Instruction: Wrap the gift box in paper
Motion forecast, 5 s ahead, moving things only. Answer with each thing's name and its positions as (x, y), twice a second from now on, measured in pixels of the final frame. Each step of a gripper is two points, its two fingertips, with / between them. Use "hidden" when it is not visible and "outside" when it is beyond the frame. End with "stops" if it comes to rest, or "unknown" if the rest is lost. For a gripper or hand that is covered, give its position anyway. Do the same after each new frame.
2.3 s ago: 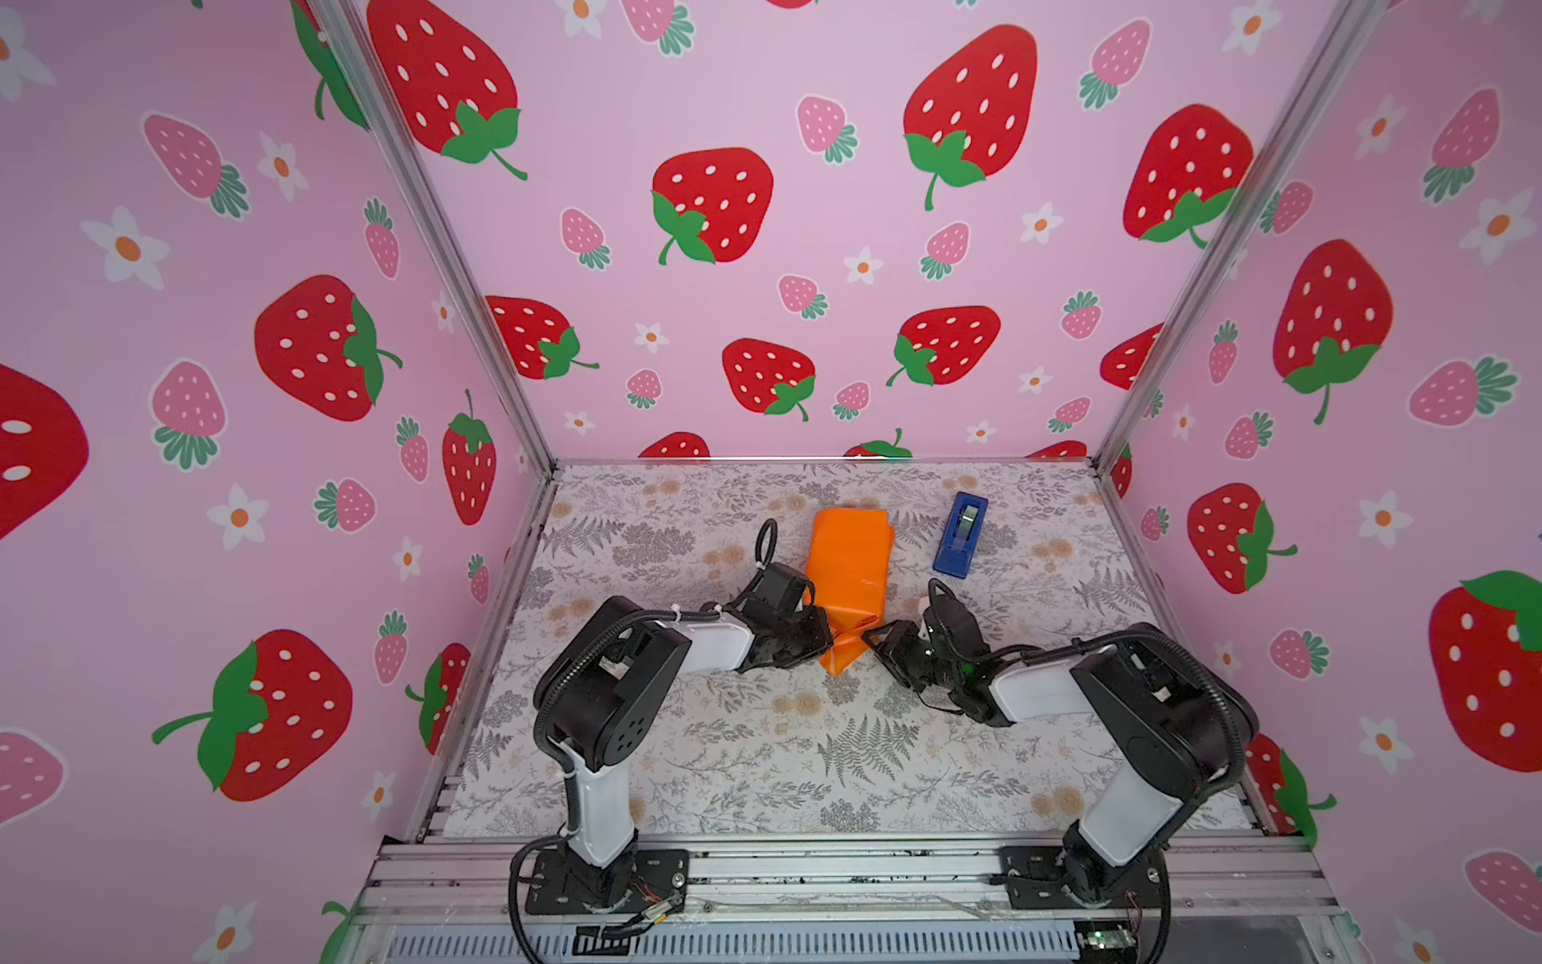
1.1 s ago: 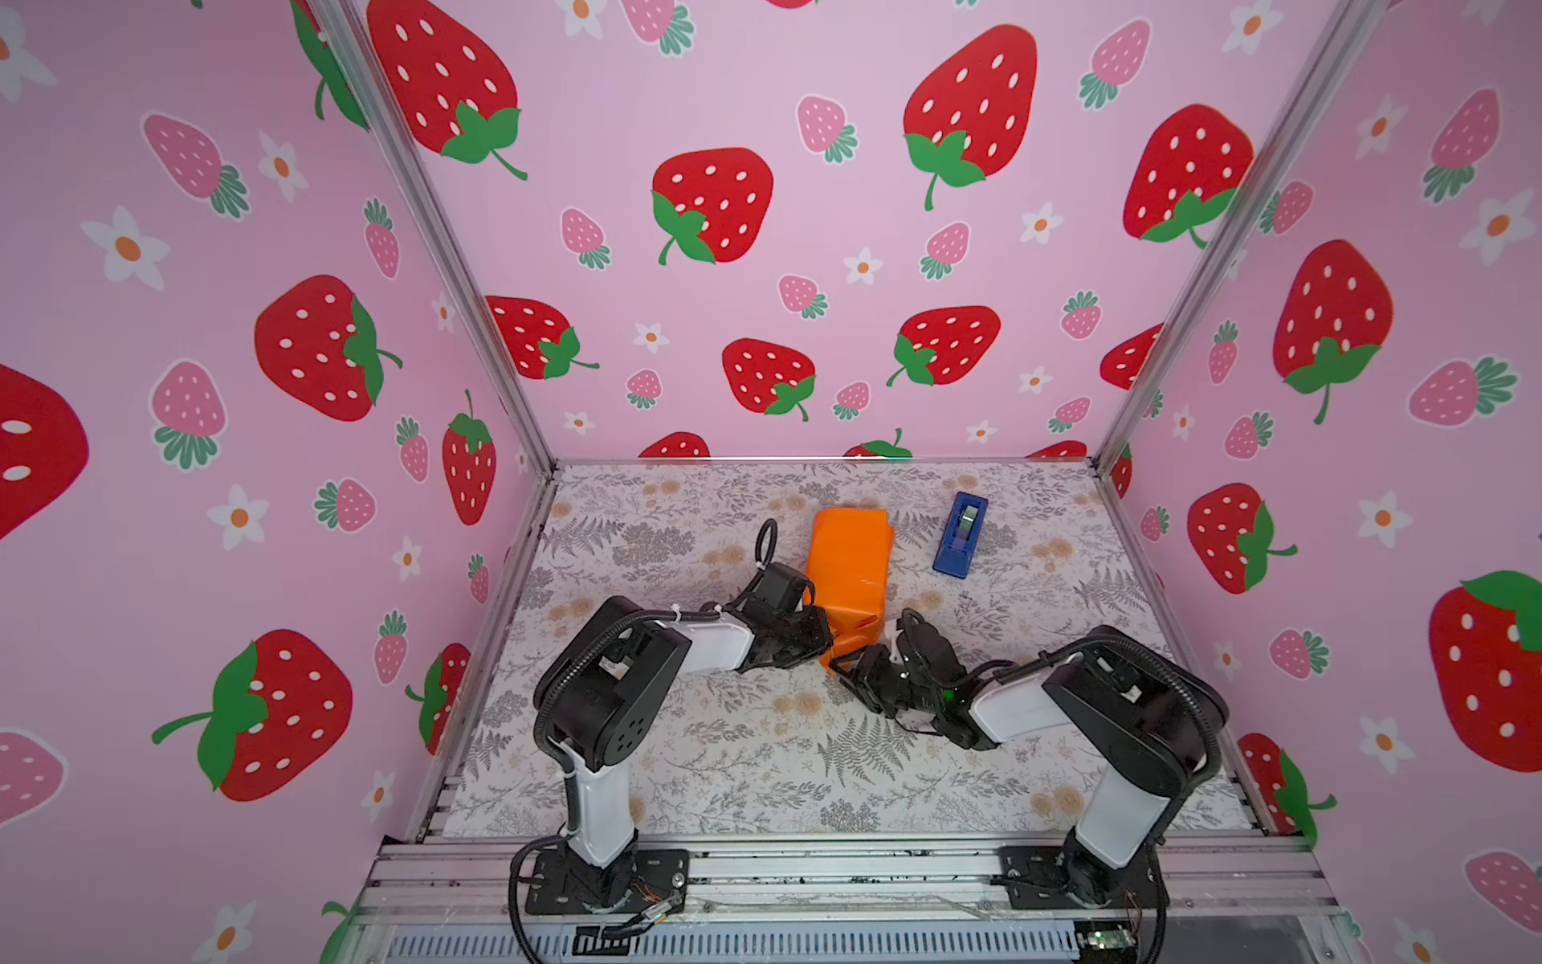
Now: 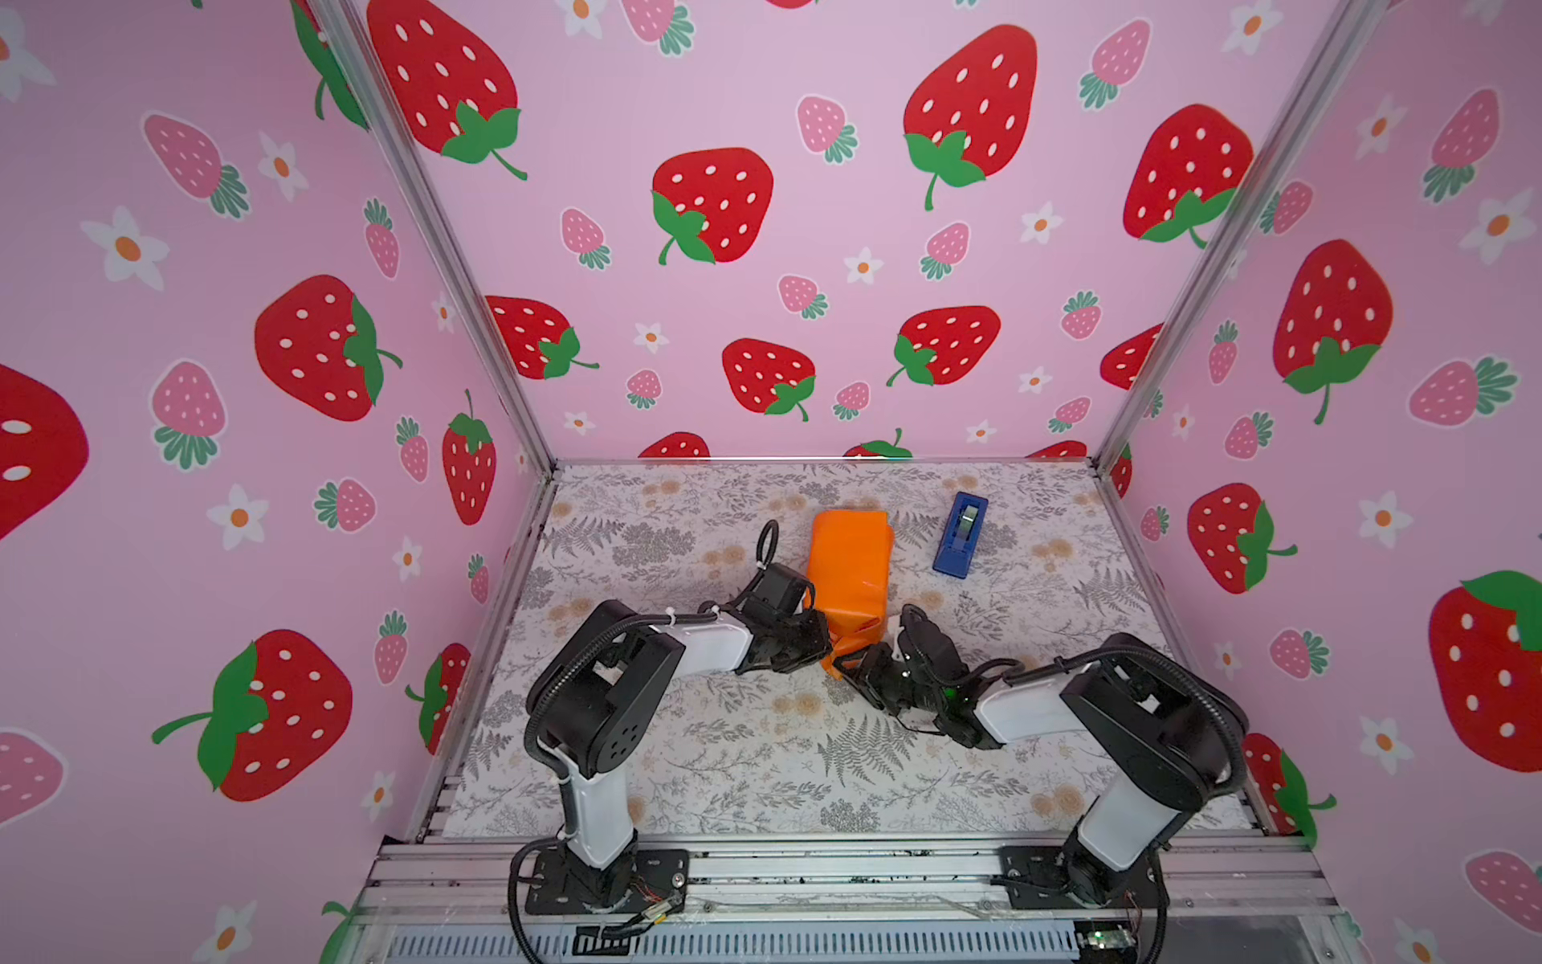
right gripper: (836, 660)/(843, 672) (855, 656)/(860, 663) (848, 643)/(853, 651) (846, 643)/(851, 651) (843, 636)/(848, 643) (838, 636)/(843, 643) (838, 636)/(843, 643) (838, 636)/(843, 643) (843, 629)/(848, 636) (851, 646)/(855, 653) (831, 648)/(838, 659)

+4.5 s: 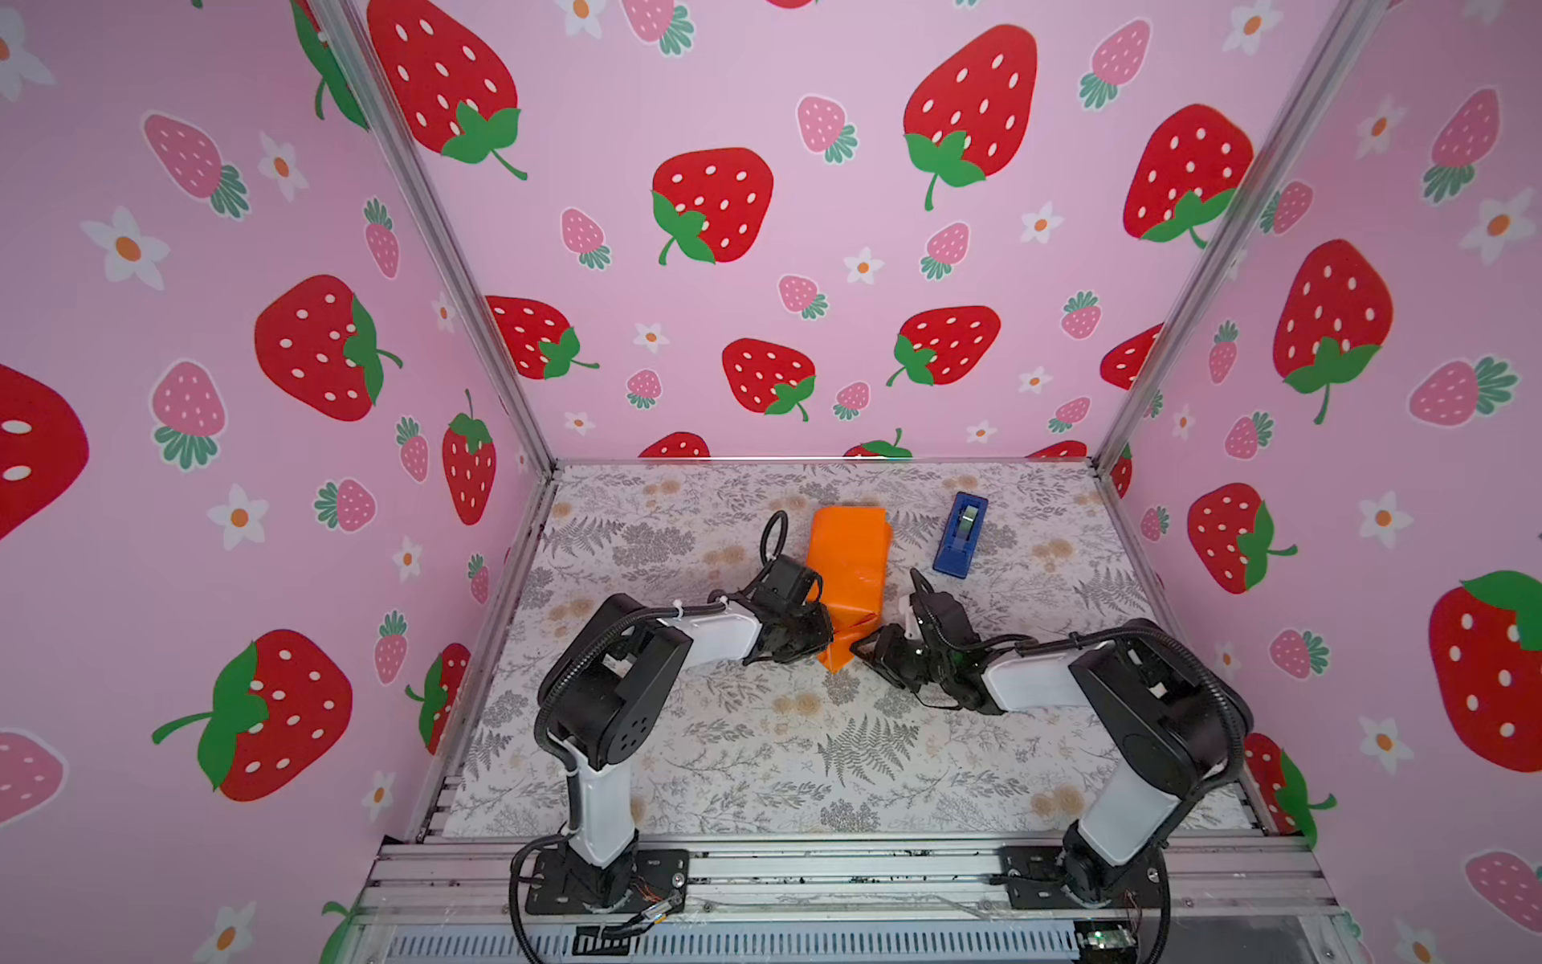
right gripper: (851, 646)/(855, 653) (831, 648)/(838, 659) (824, 655)/(834, 670) (821, 664)/(830, 680) (836, 663)/(844, 676) (873, 643)/(877, 651) (875, 633)/(880, 642) (879, 627)/(884, 636) (871, 648)/(876, 656) (853, 650)/(856, 663) (844, 651)/(847, 665)

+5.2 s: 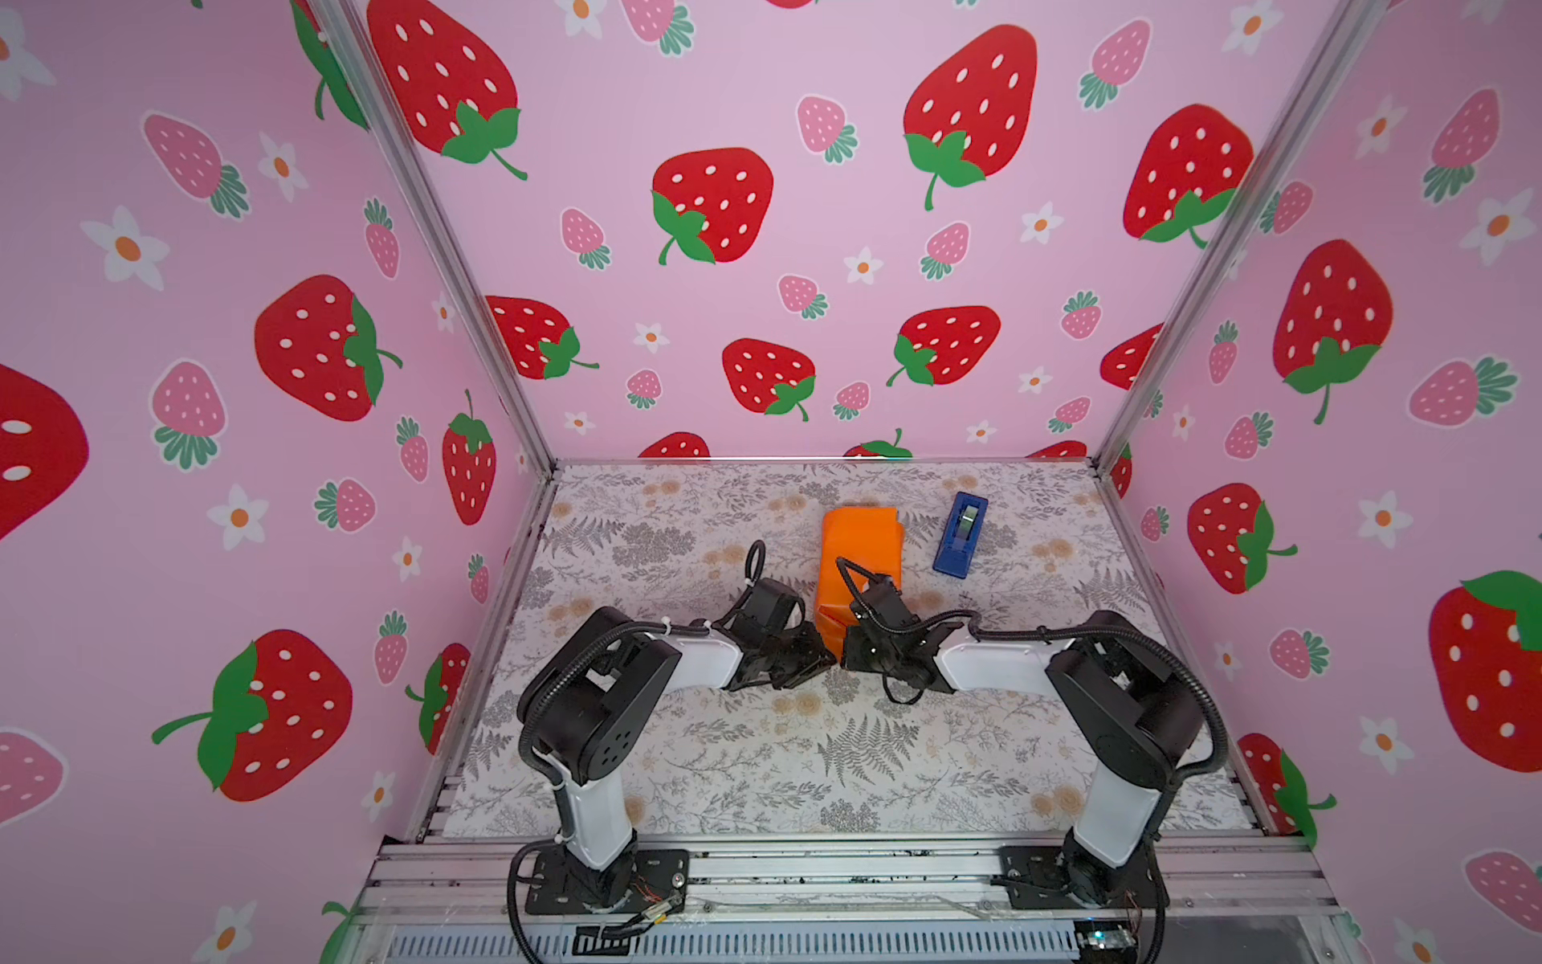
gift box wrapped in orange paper: (860, 576) (860, 576) (860, 576) (859, 577) (857, 578) (855, 578) (855, 580) (854, 582) (856, 595) (861, 616) (865, 627)
left gripper: (836, 658)/(829, 665) (843, 660)/(838, 668) (846, 663)/(841, 670) (847, 660)/(842, 668) (849, 658)/(843, 665) (851, 656)/(843, 663) (854, 652)/(847, 659) (854, 652)/(847, 659) (857, 637)/(850, 644) (866, 623)/(859, 631) (875, 648)/(867, 656)
right gripper: (843, 651)/(846, 665) (843, 651)/(846, 665) (843, 651)/(846, 665) (848, 653)/(853, 669) (853, 656)/(860, 673) (858, 658)/(867, 677) (854, 660)/(861, 672) (852, 662)/(858, 671) (856, 678)/(862, 687) (863, 702)/(867, 709) (865, 704)/(870, 713)

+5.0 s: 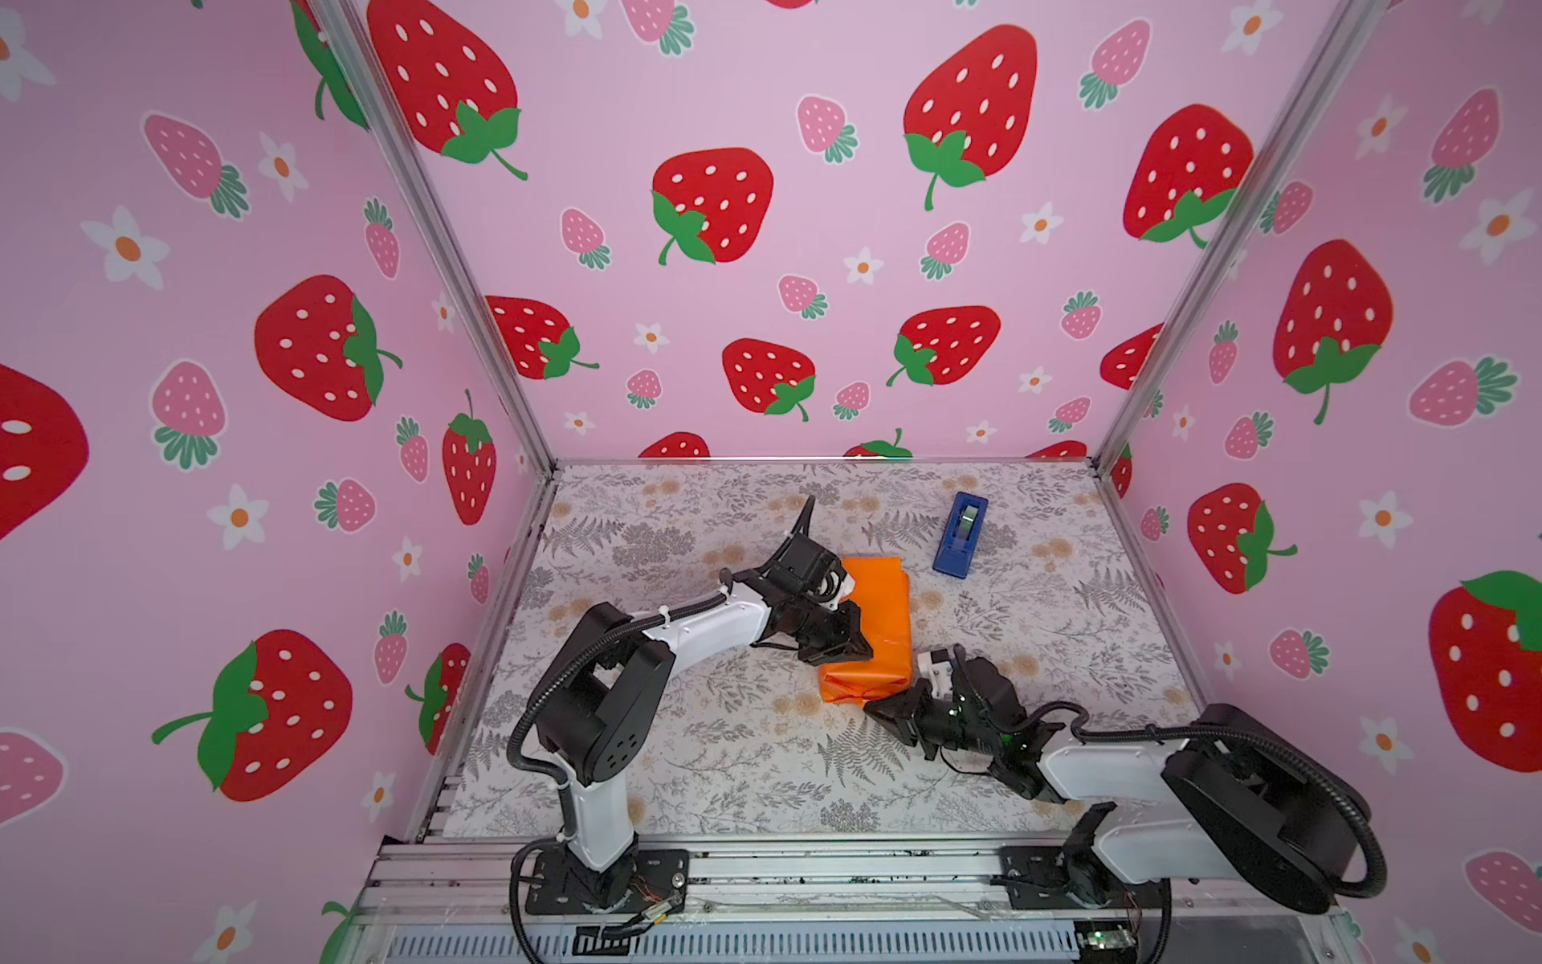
left gripper: (875, 648)/(867, 656) (870, 636)/(862, 644) (866, 624)/(857, 633) (867, 621)/(857, 631) (872, 642)/(862, 650) (869, 675)/(859, 690) (866, 688)/(856, 707) (866, 685)/(857, 702) (867, 680)/(858, 695) stops
right gripper: (865, 704)/(870, 713) (867, 693)/(872, 703) (868, 683)/(875, 693) (870, 675)/(877, 684) (870, 675)/(877, 684) (870, 675)/(877, 684) (871, 673)/(878, 684) (872, 672)/(879, 684) (875, 671)/(882, 683) (873, 671)/(880, 683) (883, 654)/(889, 667)

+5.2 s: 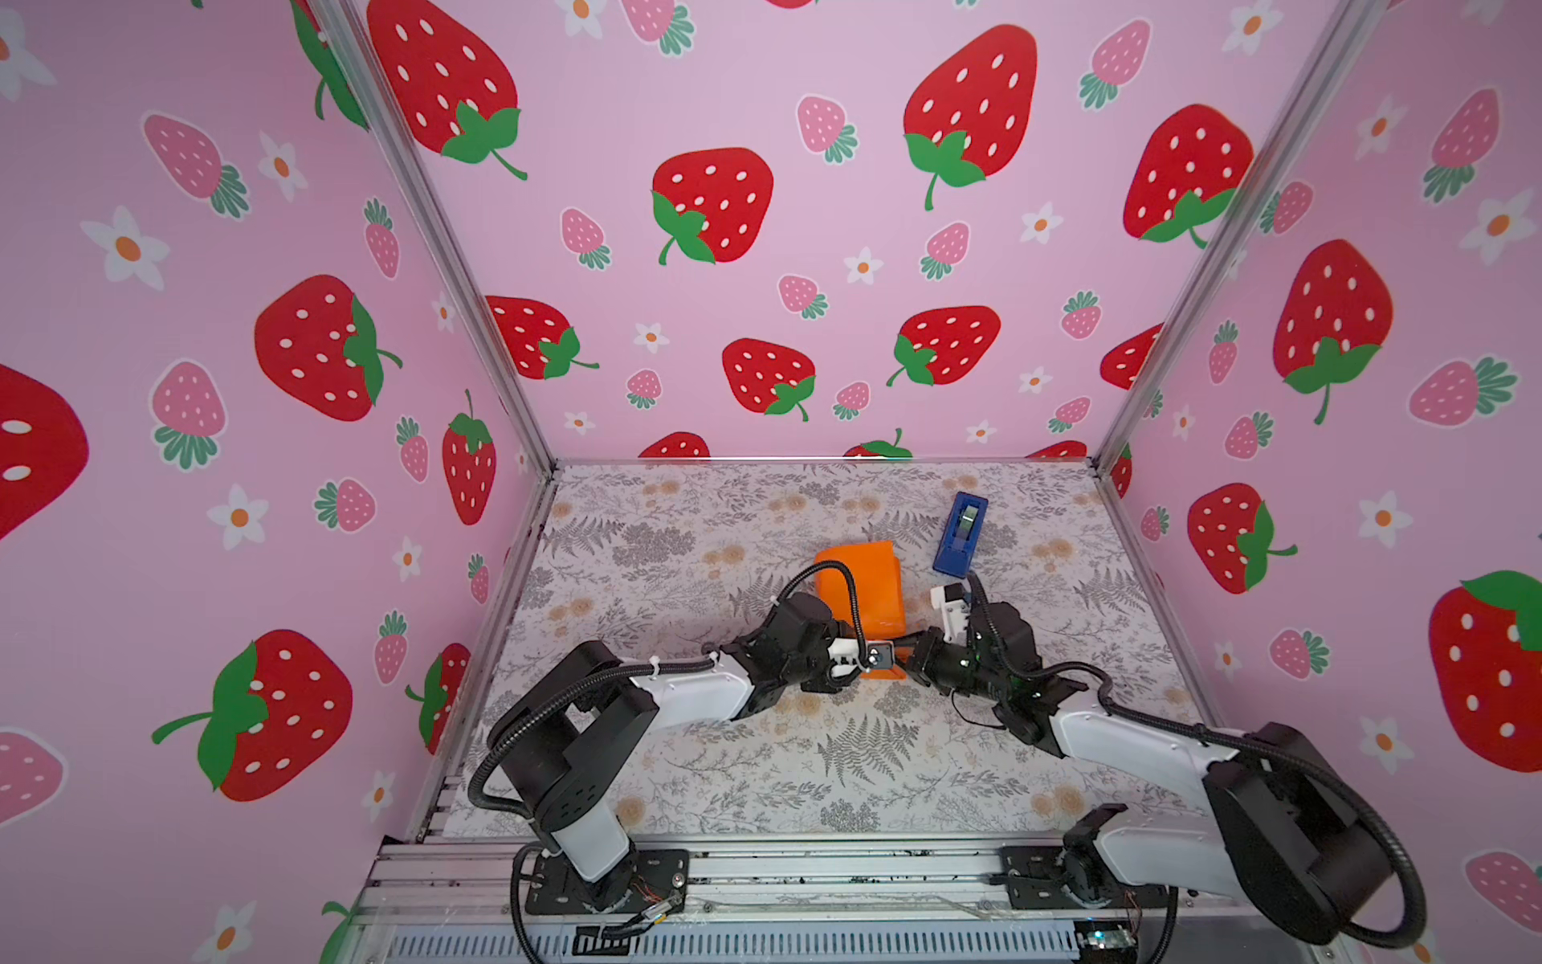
right gripper: (891, 641)/(896, 656) (957, 573)/(962, 582) (962, 544)/(967, 554) (957, 534)/(961, 542) (957, 529)/(962, 537) (937, 574)/(942, 582) (934, 612)/(939, 619) (941, 619)/(944, 626) (936, 615)/(938, 623) (925, 608)/(927, 615) (879, 600)/(882, 607)

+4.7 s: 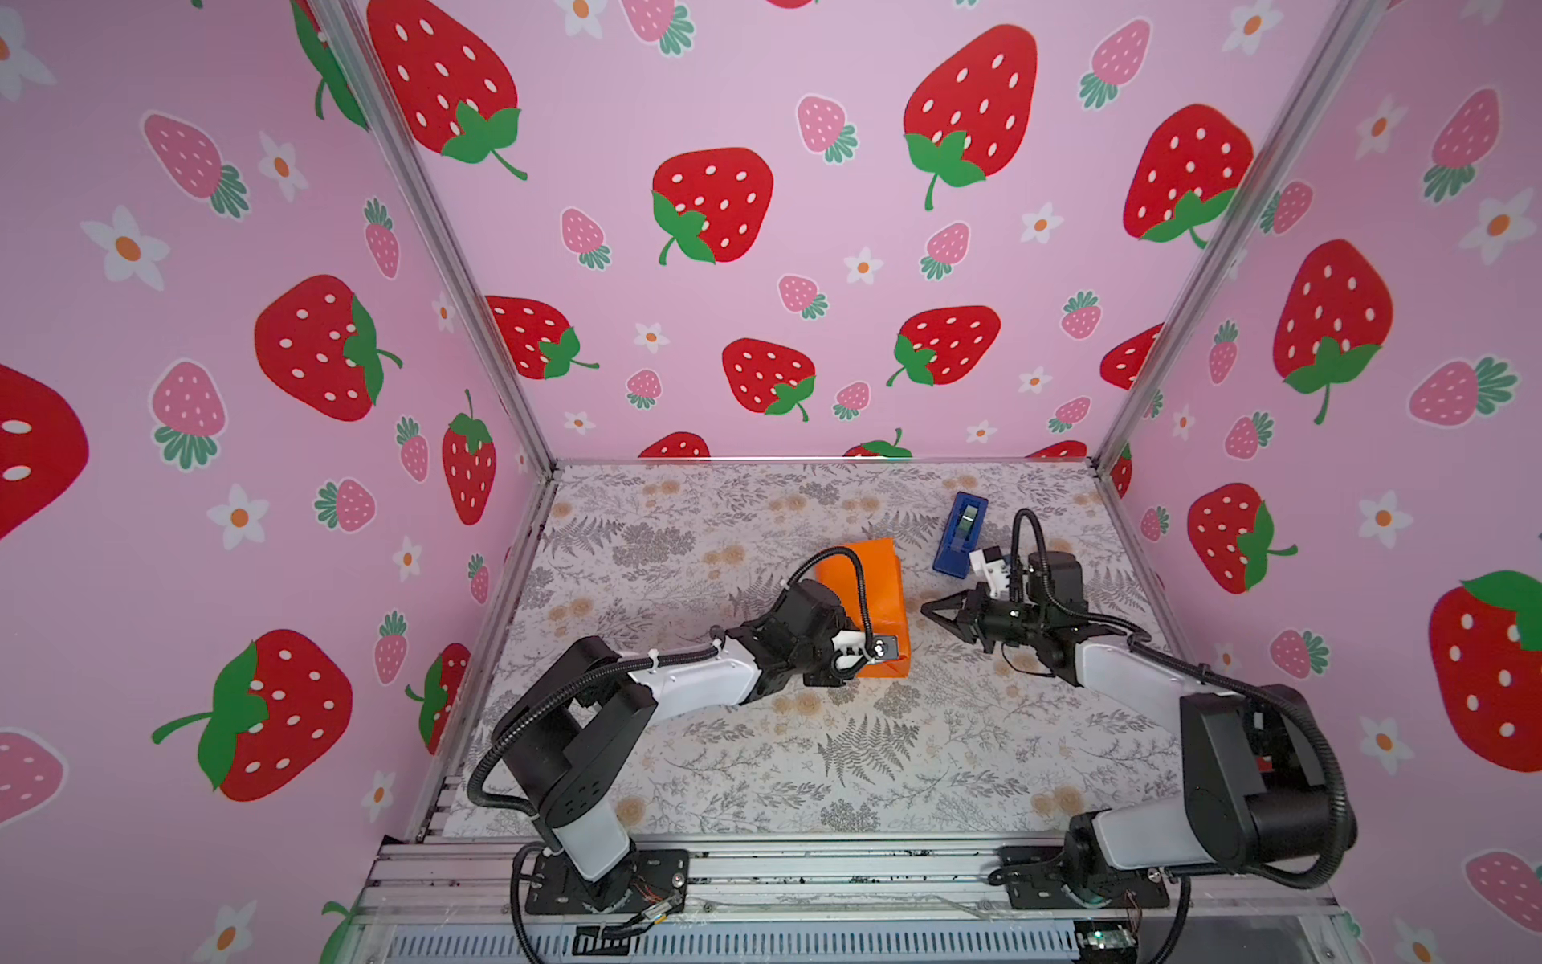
right gripper: (920, 605)/(923, 612) (866, 597)/(869, 604) (851, 576)/(856, 585) (862, 575)/(868, 586) (867, 627)/(872, 636) (864, 659)/(872, 669) (861, 669)/(868, 676) (864, 677)/(870, 684) (861, 670)/(869, 677) stops

